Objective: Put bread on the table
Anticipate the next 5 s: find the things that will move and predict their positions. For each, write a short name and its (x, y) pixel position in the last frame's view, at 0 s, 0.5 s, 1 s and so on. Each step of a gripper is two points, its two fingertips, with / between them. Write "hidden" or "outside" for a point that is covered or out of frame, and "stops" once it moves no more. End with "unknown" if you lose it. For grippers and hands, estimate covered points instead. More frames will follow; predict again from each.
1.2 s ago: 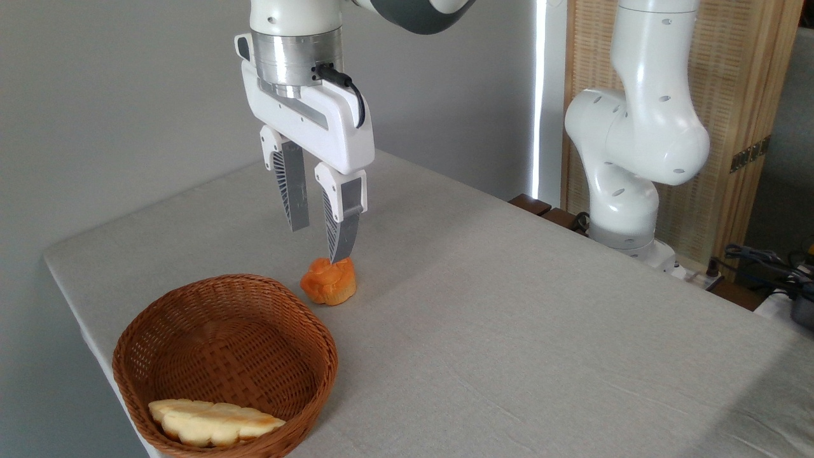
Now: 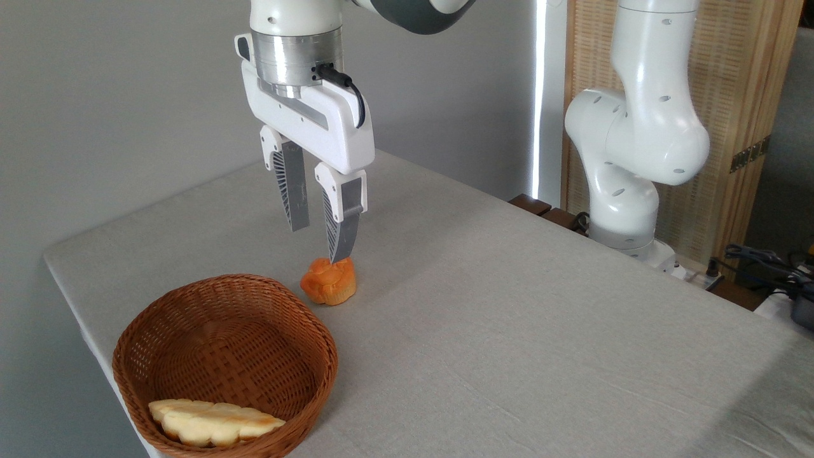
robot gripper: (300, 229)/(340, 262) (305, 228)/(343, 262) (264, 253)/(300, 289) (234, 300)/(258, 341) (227, 348)/(234, 394) (224, 394)/(212, 445) (220, 392)/(209, 441) (226, 394)/(212, 443) (228, 403)/(214, 446) (224, 413)/(214, 441) (219, 407)/(212, 424)

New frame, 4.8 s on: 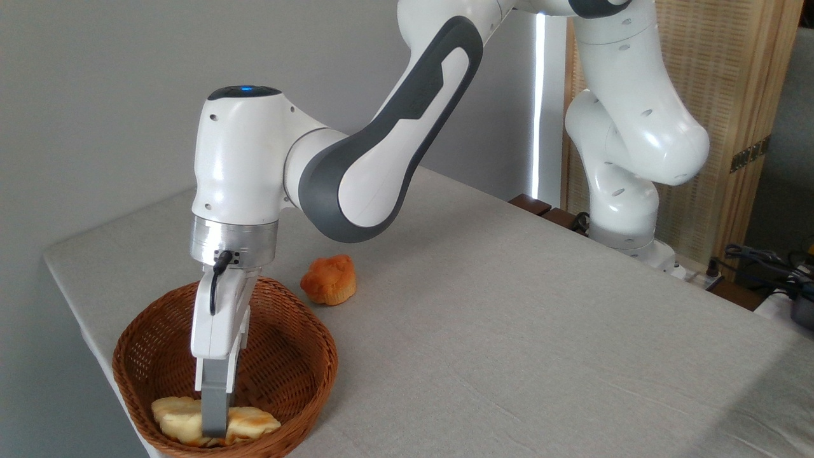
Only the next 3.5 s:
long pale bread: (214, 420) (207, 394) (249, 317) (329, 275) (367, 285) (390, 303) stops
robot gripper: (221, 420)/(214, 436) (216, 388)/(210, 406) (256, 305)/(267, 322) (330, 263)/(349, 276) (358, 270)/(383, 285) (341, 259)/(382, 284) (302, 232)/(343, 258) (279, 215)/(320, 243)

